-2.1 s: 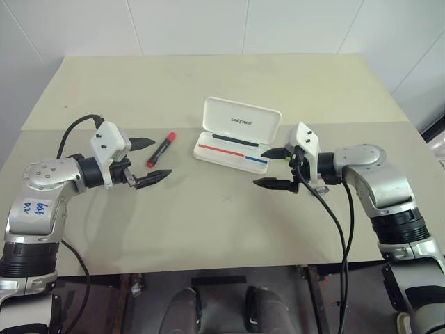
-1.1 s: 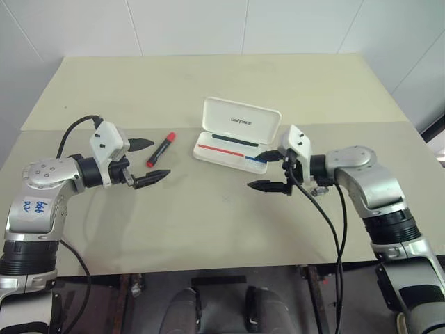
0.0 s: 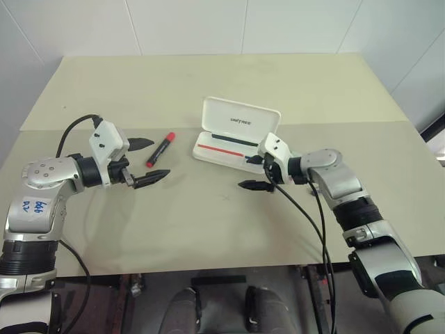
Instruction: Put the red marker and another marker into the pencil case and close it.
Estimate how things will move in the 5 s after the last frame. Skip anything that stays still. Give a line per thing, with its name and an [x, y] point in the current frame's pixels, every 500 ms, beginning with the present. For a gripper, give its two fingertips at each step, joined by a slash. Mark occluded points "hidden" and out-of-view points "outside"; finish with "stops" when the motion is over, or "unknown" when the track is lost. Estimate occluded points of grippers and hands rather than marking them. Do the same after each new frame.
white pencil case: [237, 136] [238, 134] [230, 144] [211, 168] [203, 178] stops
left gripper: [154, 143]/[170, 170] [155, 145]/[170, 175] [159, 154]/[171, 184] [166, 169]/[173, 202] [168, 175]/[174, 209] [168, 175]/[174, 209] [169, 175]/[175, 209] [150, 160]/[163, 189] [131, 145]/[151, 169] [121, 138]/[146, 158] [128, 149]/[152, 164]
right gripper: [245, 161]/[237, 184] [245, 165]/[240, 177] [242, 176]/[240, 181] [236, 198]/[236, 203] [230, 205]/[231, 212] [230, 199]/[233, 217] [234, 191]/[239, 220] [240, 169]/[243, 199] [246, 146]/[248, 178] [251, 132]/[250, 164] [251, 129]/[249, 161]

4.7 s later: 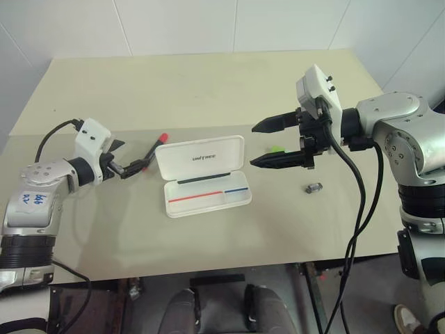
black marker with red cap: [154, 151] [154, 151] [155, 151] [160, 152] [142, 108] [151, 97] [193, 169] [207, 177] [208, 179] stops
left gripper: [125, 143]/[150, 161] [130, 153]/[153, 166] [141, 160]/[158, 168] [149, 162]/[157, 167] [130, 123]/[137, 129] [131, 110]/[140, 119] [165, 170]/[170, 182] [185, 175]/[188, 185] [189, 171]/[193, 195] [197, 159]/[204, 193] [186, 143]/[195, 180]
right gripper: [251, 130]/[250, 162] [250, 128]/[248, 160] [250, 126]/[248, 158] [251, 125]/[248, 158] [255, 126]/[252, 159] [266, 132]/[263, 164] [277, 141]/[274, 174] [277, 141]/[273, 173] [277, 141]/[273, 173] [280, 139]/[275, 170] [281, 138]/[273, 163]

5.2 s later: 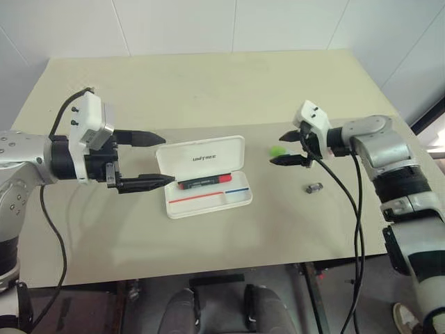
translucent marker with green cap: [292, 157] [292, 157] [291, 157] [261, 170] [219, 189] [185, 207] [187, 206] stops
left gripper: [166, 141]/[176, 179] [157, 145]/[168, 182] [149, 156]/[159, 191] [132, 168]/[137, 205] [131, 171]/[135, 207] [131, 171]/[136, 207] [133, 172]/[137, 207] [133, 171]/[138, 207] [133, 171]/[138, 207] [149, 157]/[156, 196] [161, 159]/[165, 199]
right gripper: [278, 139]/[269, 161] [294, 148]/[284, 168] [297, 154]/[291, 164] [264, 164]/[264, 178] [224, 181]/[226, 197] [191, 198]/[193, 214] [191, 194]/[194, 211] [192, 190]/[195, 209] [192, 186]/[197, 207] [275, 171]/[280, 191] [301, 180]/[307, 198]

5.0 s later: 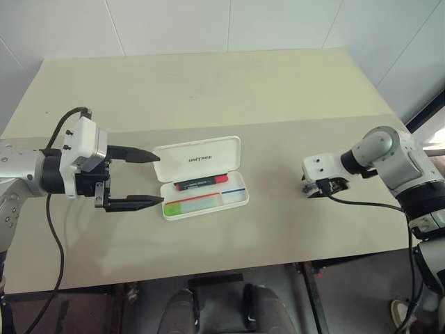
small dark grey eraser: [311, 187] [311, 189] [275, 183] [242, 198] [237, 198] [234, 198] [235, 199] stops
left gripper: [161, 159]/[165, 199] [161, 160]/[165, 200] [151, 159]/[157, 197] [148, 161]/[154, 198] [146, 163]/[152, 200] [145, 165]/[151, 201] [140, 151]/[149, 186] [119, 101]/[138, 128] [134, 126]/[139, 132] [174, 127]/[177, 130] [186, 138]/[188, 141]
right gripper: [301, 180]/[307, 198] [306, 186]/[308, 193] [272, 180]/[275, 188] [238, 194]/[241, 202] [233, 188]/[238, 202] [228, 186]/[235, 202] [224, 184]/[229, 201] [230, 174]/[234, 194] [240, 170]/[243, 192] [247, 172]/[248, 194] [252, 170]/[252, 193]

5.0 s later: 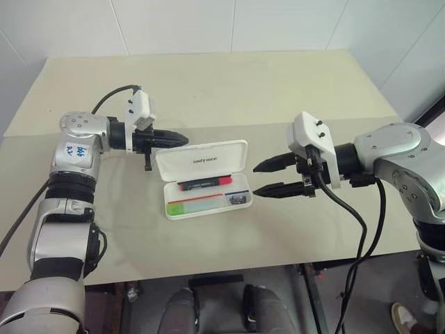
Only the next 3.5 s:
white pencil case: [204, 180] [206, 184] [211, 187] [211, 192] stops
left gripper: [186, 138]/[188, 141] [187, 153]/[189, 157] [204, 160]/[206, 164] [211, 181]/[214, 185] [209, 171]/[212, 175] [193, 127]/[195, 130] [135, 137]/[138, 140] [133, 138]/[136, 141]
right gripper: [252, 170]/[252, 193] [255, 172]/[255, 193] [260, 174]/[259, 196] [263, 169]/[263, 191] [263, 158]/[262, 180] [261, 152]/[259, 173] [256, 152]/[254, 171] [255, 149]/[254, 168]

